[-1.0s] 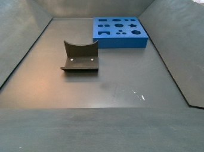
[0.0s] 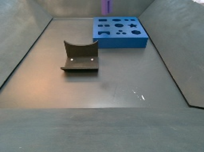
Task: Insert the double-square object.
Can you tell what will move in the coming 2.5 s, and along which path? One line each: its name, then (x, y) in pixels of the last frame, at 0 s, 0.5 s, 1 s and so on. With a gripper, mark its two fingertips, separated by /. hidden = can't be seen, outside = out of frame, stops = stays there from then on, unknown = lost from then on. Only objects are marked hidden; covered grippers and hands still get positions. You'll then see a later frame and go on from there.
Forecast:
purple double-square peg: (107, 2) (106, 10) (106, 13) (104, 14) (102, 19) (101, 24)
robot gripper: outside (108, 5)/(104, 4) (106, 10)/(105, 8) (104, 11)/(104, 9) (102, 16)/(102, 14) (101, 22)/(101, 20)

